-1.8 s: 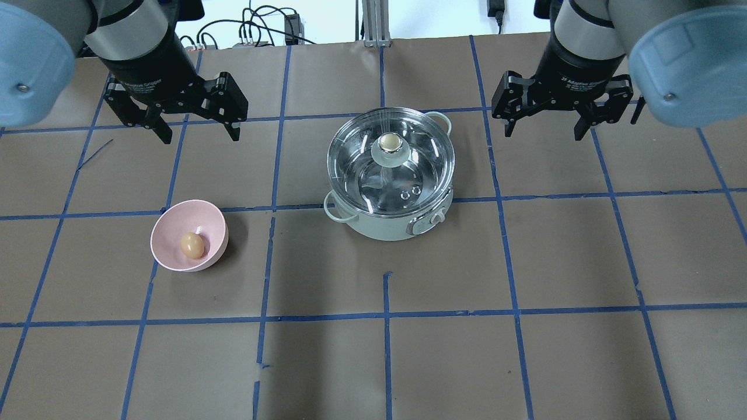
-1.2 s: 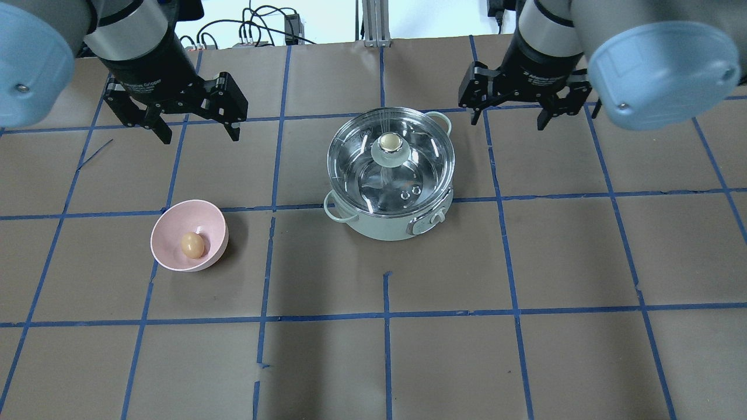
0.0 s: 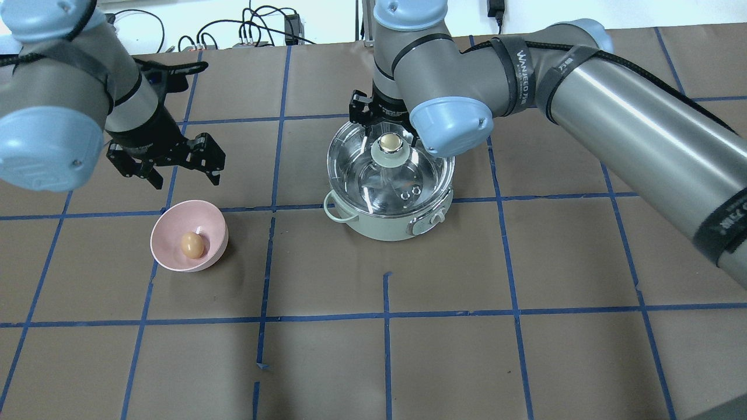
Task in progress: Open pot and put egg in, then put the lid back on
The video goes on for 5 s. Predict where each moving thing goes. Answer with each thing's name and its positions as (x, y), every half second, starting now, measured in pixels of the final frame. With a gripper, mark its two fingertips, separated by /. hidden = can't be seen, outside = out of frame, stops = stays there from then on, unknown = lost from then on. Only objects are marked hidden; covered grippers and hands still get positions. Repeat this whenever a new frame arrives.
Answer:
glass pot lid with knob: (390, 161) (391, 161) (420, 159) (502, 161) (539, 171) (551, 175) (560, 176) (568, 176) stops
robot's left gripper: (162, 193)/(211, 189) (164, 224)/(208, 220) (173, 240)/(214, 237) (176, 246)/(217, 242) (178, 247)/(218, 243) (179, 248)/(219, 243) (178, 248)/(218, 243) (188, 249)/(214, 246) stops
robot's right gripper: (371, 133)/(412, 143) (377, 142)/(402, 147) (414, 128)/(443, 133) (497, 131)/(531, 135) (523, 149)/(557, 151) (541, 148)/(574, 148) (553, 153)/(586, 152) stops

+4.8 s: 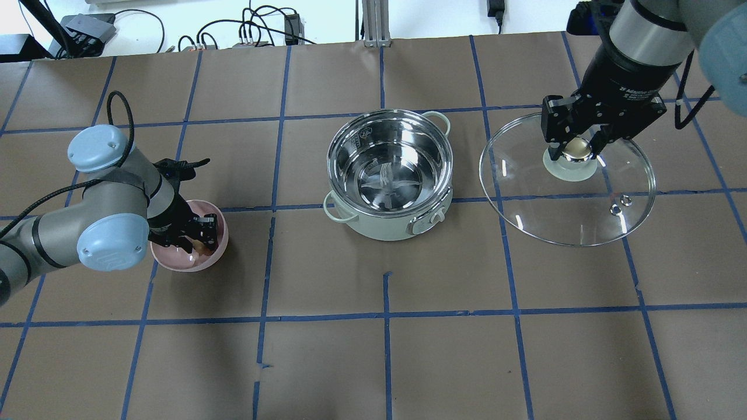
brown egg: (201, 245) (201, 245) (202, 245) (202, 244) (202, 243) (201, 241) (200, 237) (200, 230) (221, 189) (294, 157) (361, 150)
robot's left gripper: (192, 249)/(212, 246) (191, 245)/(211, 242) (188, 244)/(213, 241) (187, 241)/(212, 238) (187, 239)/(212, 237) (191, 239)/(210, 237) (191, 237)/(210, 235) (187, 224)/(207, 223) (208, 187)/(230, 184) (311, 147)/(334, 144) (369, 150)/(390, 147)

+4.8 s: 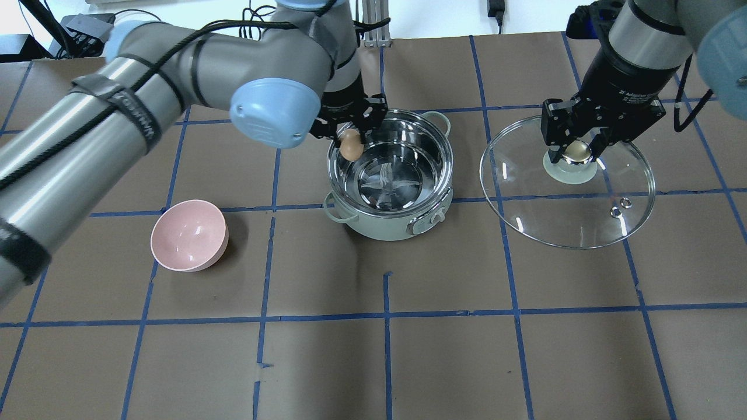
glass pot lid with knob: (567, 181) (568, 182) (567, 181) (554, 179) (502, 168) (423, 162) (390, 162) stops
brown egg: (350, 145) (384, 164) (387, 168) (386, 170) (383, 170) (370, 173) (354, 177) stops
robot's left gripper: (361, 146)/(382, 142) (376, 161)/(395, 159) (376, 170)/(395, 168) (365, 164)/(404, 160) (338, 149)/(389, 145) (230, 154)/(290, 151) (183, 159)/(243, 157) stops
robot's right gripper: (553, 158)/(586, 158) (553, 159)/(586, 158) (553, 159)/(586, 159) (549, 156)/(582, 156) (497, 145)/(530, 147) (410, 141)/(439, 145) (377, 142)/(402, 146) stops

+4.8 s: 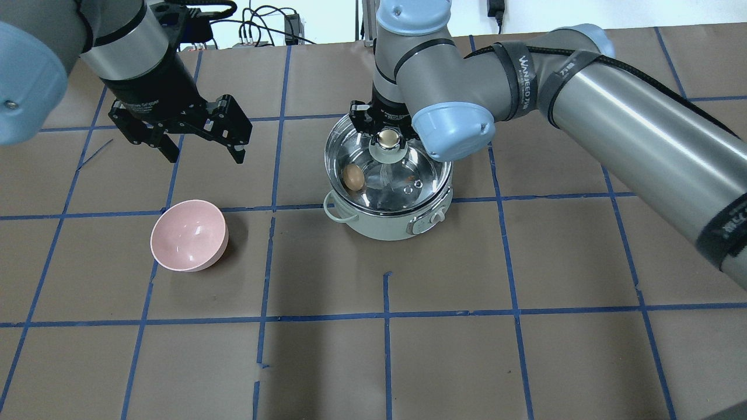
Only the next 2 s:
robot's right gripper: (378, 139)/(403, 143) (379, 140)/(404, 143) (371, 135)/(414, 141) (382, 114)/(431, 122) (472, 97)/(531, 104)

